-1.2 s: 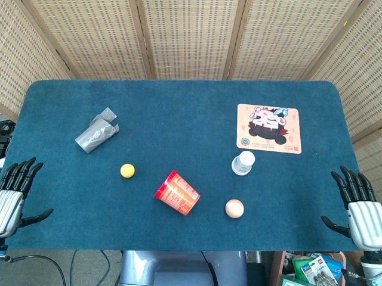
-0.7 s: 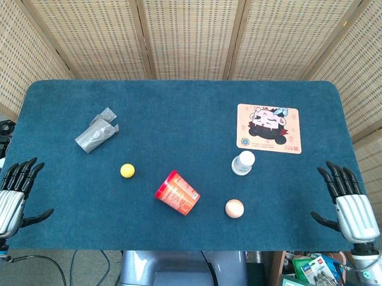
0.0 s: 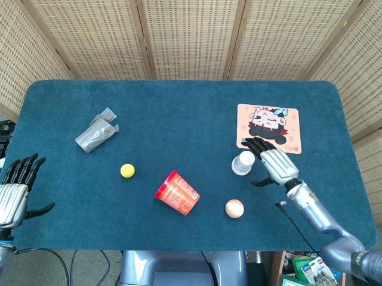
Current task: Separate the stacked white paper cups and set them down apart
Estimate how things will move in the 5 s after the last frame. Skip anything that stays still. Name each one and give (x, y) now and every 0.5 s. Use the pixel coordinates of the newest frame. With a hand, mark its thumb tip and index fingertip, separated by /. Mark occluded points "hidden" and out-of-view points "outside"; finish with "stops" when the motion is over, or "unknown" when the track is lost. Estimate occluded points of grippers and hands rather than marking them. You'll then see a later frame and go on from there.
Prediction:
white paper cup: (244, 163) (244, 163) (244, 163) (242, 156) (206, 151) (177, 152) (172, 157) (174, 157) (176, 156) (178, 155) (185, 152)
white paper cup with green print: (243, 164) (243, 164) (243, 164) (241, 157) (203, 152) (174, 153) (169, 158) (171, 157) (173, 156) (175, 155) (166, 156)
left robot hand: (54, 204)/(45, 159) (55, 204)/(47, 159) (56, 203)/(48, 159) (57, 203)/(49, 158) (82, 179)/(80, 136) (116, 161)/(119, 126) (144, 158)/(148, 137) (153, 157)/(157, 142) (156, 156)/(161, 144) (158, 154)/(162, 146) (152, 152)/(156, 145)
right robot hand: (251, 183)/(242, 143) (239, 176)/(230, 147) (241, 169)/(238, 153) (239, 161)/(238, 148) (207, 152)/(207, 139) (181, 149)/(182, 138) (175, 153)/(177, 143) (178, 153)/(179, 143) (181, 153)/(182, 142) (183, 152)/(184, 142) (189, 149)/(191, 140)

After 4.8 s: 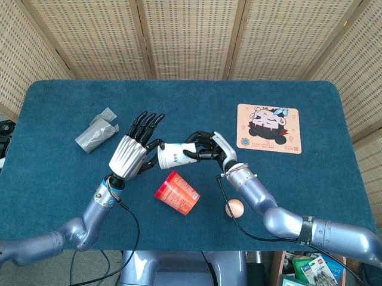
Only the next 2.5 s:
white paper cup: (178, 155) (194, 148) (218, 142) (242, 143) (244, 145) (244, 146)
white paper cup with green print: (175, 155) (153, 156) (117, 148) (111, 150) (138, 152) (141, 152)
left robot hand: (159, 153)/(163, 147) (140, 151)/(145, 144) (111, 144)/(113, 137) (106, 142)/(109, 132) (106, 148)/(110, 117) (67, 163)/(55, 120)
right robot hand: (183, 151)/(185, 142) (198, 146)/(199, 136) (220, 141)/(223, 131) (244, 149)/(242, 132) (266, 162)/(253, 125) (288, 178)/(287, 137)

